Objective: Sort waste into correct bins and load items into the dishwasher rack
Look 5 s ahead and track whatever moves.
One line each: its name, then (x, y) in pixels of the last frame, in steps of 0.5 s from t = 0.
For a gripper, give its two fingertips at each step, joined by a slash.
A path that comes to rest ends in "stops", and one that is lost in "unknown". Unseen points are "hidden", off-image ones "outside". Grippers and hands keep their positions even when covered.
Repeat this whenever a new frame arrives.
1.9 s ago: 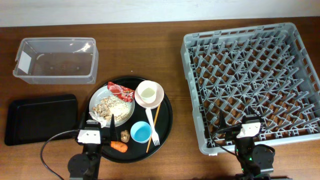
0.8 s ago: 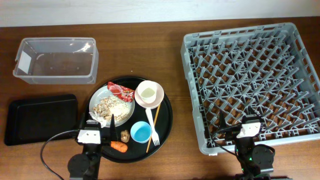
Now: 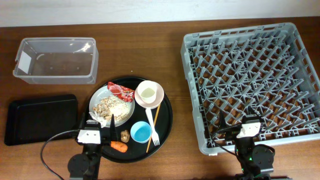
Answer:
robot's left gripper: (84, 114)/(111, 115) (84, 116)/(111, 117) (81, 107)/(109, 109) (86, 108)/(112, 110) (88, 124)/(111, 115) (95, 125)/(110, 117) (93, 122)/(103, 115) (94, 121)/(100, 117) (95, 118)/(98, 117) (94, 113)/(94, 113) (68, 54)/(68, 54)
robot's right gripper: (221, 110)/(248, 107) (221, 112)/(248, 109) (222, 104)/(249, 100) (219, 106)/(245, 101) stops

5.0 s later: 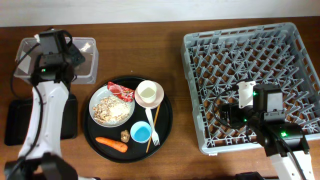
red wrapper: (121, 92) (121, 92) (121, 92) (121, 92) (121, 92) (116, 88) (93, 71) (78, 66) hidden (77, 60) (77, 60)
robot's left gripper: (68, 54)/(68, 54) (76, 60)/(90, 52) (110, 85)/(121, 77) (119, 90)/(126, 85) (123, 88)/(123, 88) (119, 82)/(119, 82) (91, 61)/(91, 61) (58, 52)/(63, 48) (75, 56)/(84, 49) (128, 88)/(140, 85) (138, 91)/(140, 90)

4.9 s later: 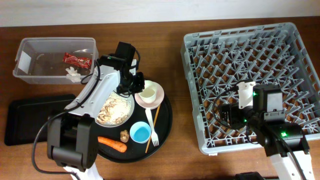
white cup: (147, 91) (145, 93) (165, 78) (180, 77) (186, 80) (187, 81) (190, 82) (201, 82) (284, 83) (299, 103) (296, 107)
robot's left gripper: (137, 91)/(142, 90) (135, 92)/(135, 92) (156, 69)/(156, 69) (171, 74)/(171, 74) (174, 76)/(174, 76) (177, 77)/(177, 77) (179, 79)/(180, 79) (140, 84)/(142, 84) (104, 89)/(106, 88) (104, 89)/(106, 89) (102, 92)/(109, 91)
robot's right gripper: (219, 108)/(244, 103) (219, 108)/(244, 103) (197, 97)/(211, 83) (192, 98)/(197, 78) (192, 95)/(199, 75) (193, 96)/(196, 77) (193, 92)/(195, 81) (203, 87)/(212, 84) (282, 87)/(297, 94) (301, 102)/(313, 112) (286, 95)/(305, 114)

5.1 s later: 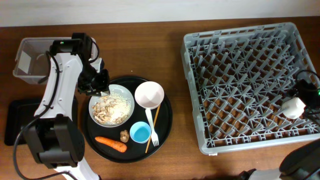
blue cup: (141, 132) (141, 132) (141, 132) (142, 112) (152, 96) (167, 86) (182, 75) (183, 75) (205, 73) (274, 73) (283, 94)
robot's left gripper: (102, 95)/(109, 93) (117, 101)/(126, 100) (126, 128)/(133, 128) (130, 130)/(130, 130) (155, 70)/(155, 70) (166, 69)/(166, 69) (172, 74)/(172, 74) (172, 74)/(172, 74) (145, 87)/(153, 87) (130, 89)/(140, 90) (129, 89)/(140, 90)
robot's right gripper: (284, 93)/(302, 112) (248, 88)/(273, 96) (248, 88)/(272, 96) (248, 88)/(272, 96) (233, 80)/(251, 80) (190, 88)/(192, 71) (188, 88)/(185, 67) (188, 82)/(186, 71) (207, 71)/(216, 68) (283, 73)/(296, 79) (281, 89)/(293, 95)

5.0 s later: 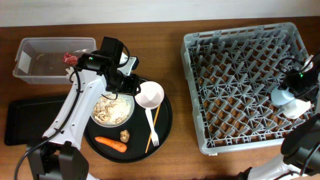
blue cup: (283, 96) (278, 98) (275, 99) stops
pink bowl: (150, 95) (150, 95) (150, 95) (150, 95) (151, 97) (152, 98) (165, 93) (215, 81) (262, 69) (260, 64) (258, 60)
robot's left gripper: (129, 89)/(140, 90) (128, 90)/(139, 91) (103, 95)/(116, 92) (84, 101)/(97, 95) stops
robot's right gripper: (279, 89)/(293, 96) (270, 81)/(289, 92) (189, 75)/(208, 70) (159, 93)/(172, 88) (165, 95)/(168, 95) (164, 95)/(165, 95) (170, 89)/(170, 89) (217, 76)/(218, 76) (294, 66)/(294, 66) (286, 55)/(286, 55) (263, 56)/(266, 56)

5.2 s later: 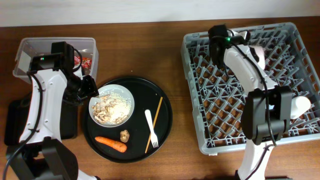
grey plate with food scraps: (111, 105) (111, 105) (111, 105) (111, 105) (111, 105) (112, 105) (111, 107) (108, 109) (106, 112) (95, 109) (88, 108)
white plastic fork: (151, 129) (151, 129) (151, 129) (151, 129) (151, 129) (151, 129) (151, 128) (152, 125) (153, 121) stops
wooden chopstick: (154, 125) (154, 125) (154, 125) (154, 125) (154, 125) (154, 125) (153, 125) (153, 121) (153, 117) stops
carrot: (111, 145) (111, 145) (111, 145) (111, 145) (111, 145) (111, 144) (112, 144) (115, 146) (118, 147) stops
robot's left gripper: (83, 103)/(98, 96) (83, 103)/(98, 96) (104, 93)/(119, 90) (129, 99)/(142, 96) (133, 100)/(145, 96) (132, 104)/(145, 101) (128, 108)/(136, 106) (131, 106)/(131, 106) (126, 109)/(126, 109) (123, 107)/(123, 107) (95, 98)/(95, 98)
robot's right gripper: (248, 62)/(259, 60) (234, 60)/(261, 61) (209, 87)/(235, 85) (211, 88)/(237, 86) (211, 88)/(238, 86) (211, 88)/(238, 86) stops

